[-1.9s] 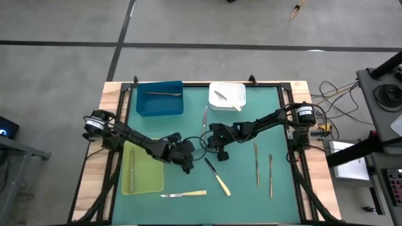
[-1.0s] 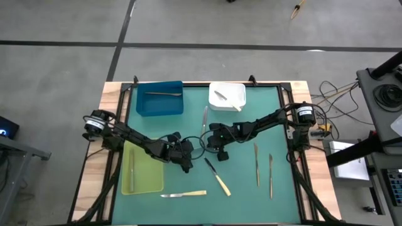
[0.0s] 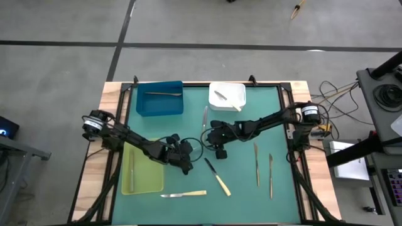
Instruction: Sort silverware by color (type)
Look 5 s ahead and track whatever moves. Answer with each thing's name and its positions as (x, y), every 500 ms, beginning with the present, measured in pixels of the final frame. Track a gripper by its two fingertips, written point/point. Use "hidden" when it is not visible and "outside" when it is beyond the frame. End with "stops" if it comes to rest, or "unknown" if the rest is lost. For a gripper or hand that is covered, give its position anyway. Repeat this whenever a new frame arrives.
knife with pale green handle: (191, 153) (188, 150) (176, 155) (157, 164) (142, 168) (139, 167) (141, 170) stops
robot's left gripper: (191, 151)/(191, 151) (189, 148)/(189, 149) (177, 154)/(177, 154) (157, 167)/(157, 168) (139, 168)/(140, 168) (140, 167)/(141, 167) (143, 169)/(144, 169) (143, 170)/(145, 170) (142, 169)/(145, 169) (149, 168)/(152, 169) (154, 170)/(155, 173)
robot's right gripper: (206, 146)/(206, 141) (204, 142)/(204, 137) (203, 138)/(202, 132) (203, 129)/(203, 123) stops

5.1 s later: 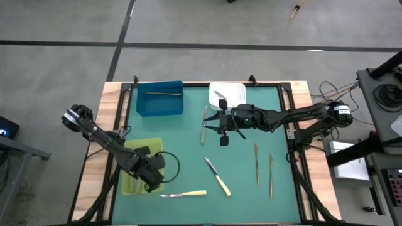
robot's left gripper: (154, 169)/(155, 173) (148, 158)/(149, 162) (149, 159)/(149, 159) (150, 159)/(150, 159) (149, 158)/(149, 158) (147, 157)/(147, 157) (146, 158)/(146, 158) (147, 158)/(147, 158) (166, 148)/(166, 148) (172, 136)/(172, 136) (168, 127)/(168, 127)
robot's right gripper: (204, 126)/(204, 121) (204, 126)/(204, 121) (204, 126)/(204, 121) (204, 126)/(204, 121) (204, 125)/(204, 120) (204, 125)/(204, 120) (204, 125)/(204, 120) (204, 125)/(204, 120) (205, 126)/(205, 121) (212, 134)/(213, 131) (217, 150)/(219, 148)

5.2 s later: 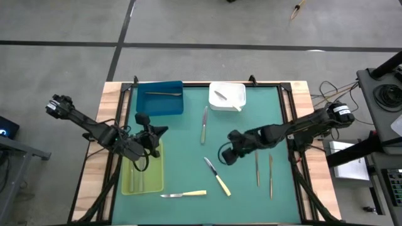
slim gold knife: (257, 164) (257, 164) (257, 164) (257, 164) (258, 165) (258, 165) (250, 160) (225, 143) (205, 123) (192, 110) (180, 101)
robot's left gripper: (168, 127)/(168, 127) (168, 127)/(168, 127) (168, 127)/(168, 127) (168, 127)/(168, 127) (168, 127)/(168, 127) (168, 127)/(168, 127) (169, 127)/(169, 127) (169, 127)/(169, 127) (176, 123)/(176, 123) (167, 100)/(167, 100) (156, 96)/(156, 96)
robot's right gripper: (224, 157)/(227, 155) (254, 159)/(258, 157) (257, 158)/(261, 157) (255, 159)/(259, 157) (256, 160)/(259, 158) (257, 159)/(257, 158) (248, 150)/(248, 150) (221, 140)/(221, 140) (207, 119)/(207, 119) (185, 97)/(185, 96) (169, 82)/(169, 82)

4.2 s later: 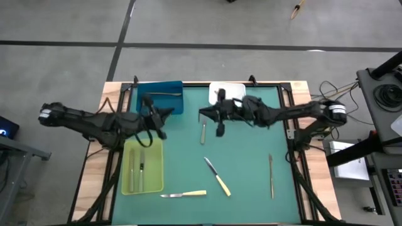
slim gold knife: (199, 115) (187, 106) (175, 97) (168, 92) (167, 93) (163, 92) (163, 90) (166, 85) (173, 86) stops
robot's left gripper: (174, 108)/(174, 108) (161, 97)/(161, 97) (155, 96)/(155, 96) (153, 95)/(153, 95) (147, 92)/(147, 92) (145, 94)/(145, 94) (149, 98)/(149, 98) (156, 101)/(156, 101) (164, 99)/(164, 99) (168, 86)/(168, 88) (171, 85)/(173, 92)
robot's right gripper: (199, 111)/(199, 111) (177, 89)/(177, 88) (165, 83)/(165, 83) (163, 87)/(163, 87) (163, 89)/(163, 89) (159, 88)/(159, 87) (160, 87)/(160, 87) (167, 81)/(167, 80) (177, 82)/(177, 82) (175, 85)/(175, 84) (173, 86)/(173, 85)

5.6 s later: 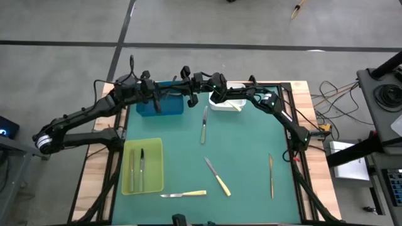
slim gold knife: (171, 88) (170, 89) (169, 89) (165, 90) (161, 92) (158, 95) (160, 96) stops
robot's left gripper: (171, 87)/(171, 87) (172, 87)/(173, 88) (171, 87)/(171, 87) (166, 84)/(166, 84) (164, 89)/(164, 89) (159, 95)/(159, 95) (162, 98)/(162, 98) (165, 95)/(165, 96) (163, 97)/(163, 98) (163, 97)/(163, 98) (161, 92)/(162, 93)
robot's right gripper: (172, 86)/(172, 86) (171, 86)/(171, 86) (170, 86)/(170, 86) (170, 86)/(170, 82) (184, 84)/(185, 81) (195, 86)/(195, 83) stops

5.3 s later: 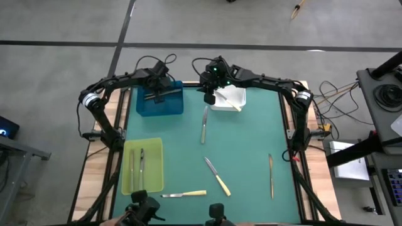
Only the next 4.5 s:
robot's left gripper: (160, 89)/(160, 89) (164, 91)/(164, 91) (166, 95)/(166, 95) (162, 94)/(162, 94) (162, 94)/(162, 94) (161, 96)/(161, 96) (161, 93)/(161, 93) (161, 95)/(161, 95) stops
robot's right gripper: (197, 90)/(197, 87) (199, 96)/(199, 94) (203, 90)/(203, 88) (206, 87)/(206, 84) stops

